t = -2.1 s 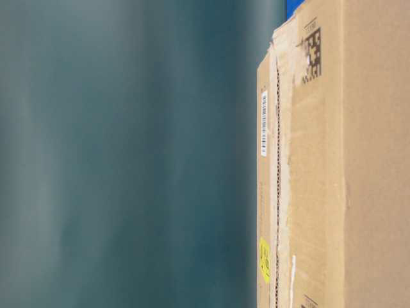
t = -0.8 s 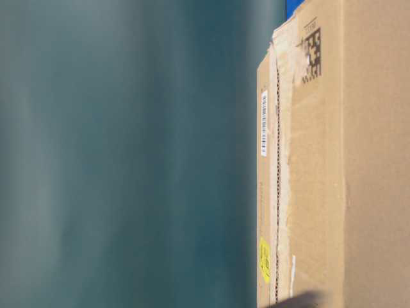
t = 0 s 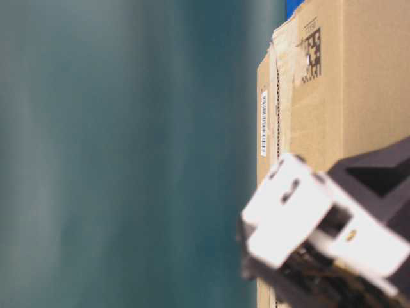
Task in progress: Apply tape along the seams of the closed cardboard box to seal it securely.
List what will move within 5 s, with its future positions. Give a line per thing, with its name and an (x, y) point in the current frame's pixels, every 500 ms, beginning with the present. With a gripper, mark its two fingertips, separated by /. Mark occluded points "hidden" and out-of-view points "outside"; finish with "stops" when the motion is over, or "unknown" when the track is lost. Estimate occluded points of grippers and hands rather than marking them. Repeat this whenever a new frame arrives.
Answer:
piece of brown tape: hidden hidden hidden (247, 125) (226, 137) (243, 154) (261, 170) (272, 181) stops
left gripper: outside outside outside (164, 155)/(174, 163) (175, 160)/(183, 164) (203, 178)/(210, 183) (230, 195)/(237, 201) (249, 207)/(255, 214) (252, 210)/(257, 217) (254, 212)/(259, 218) (255, 212)/(260, 219)
right gripper: outside outside outside outside outside outside outside (100, 69)/(109, 68) (177, 162)/(188, 162) (238, 192)/(250, 194) (265, 194)/(278, 196)

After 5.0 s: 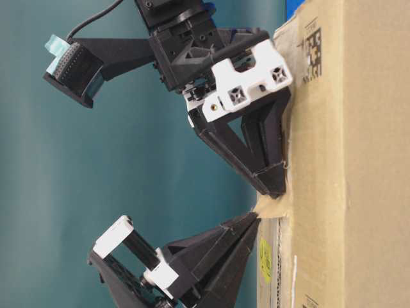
piece of brown tape: (274, 183) (274, 184) (276, 191) (276, 194) (276, 196) (276, 196) (275, 196) (276, 197) (277, 200) stops
left gripper: (255, 212)/(260, 219) (256, 216)/(261, 223) (247, 183)/(281, 230) (250, 193)/(280, 240) (251, 199)/(276, 244) (242, 192)/(261, 221) (234, 184)/(246, 198) (241, 189)/(251, 195) (259, 200)/(268, 206) (272, 213)/(281, 219) (274, 208)/(283, 214)
right gripper: (266, 194)/(279, 196) (266, 194)/(279, 197) (267, 193)/(280, 196) (268, 194)/(281, 197) (266, 193)/(278, 196) (249, 190)/(259, 193) (232, 187)/(240, 189) (237, 187)/(245, 188) (257, 189)/(264, 189) (271, 183)/(278, 183) (265, 177)/(272, 177)

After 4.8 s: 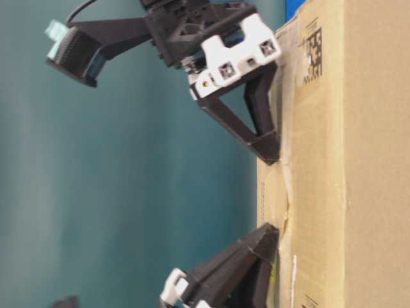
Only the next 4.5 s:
left gripper: (268, 224)/(277, 230) (282, 184)/(292, 190) (284, 183)/(294, 191) (279, 222)/(290, 228) (259, 255)/(270, 259) (179, 293)/(190, 298) outside outside outside outside
right gripper: (268, 164)/(275, 162) (259, 197)/(267, 198) (270, 208)/(278, 209) (278, 213)/(285, 213) (258, 193)/(265, 193) (152, 135)/(162, 134) outside outside outside outside

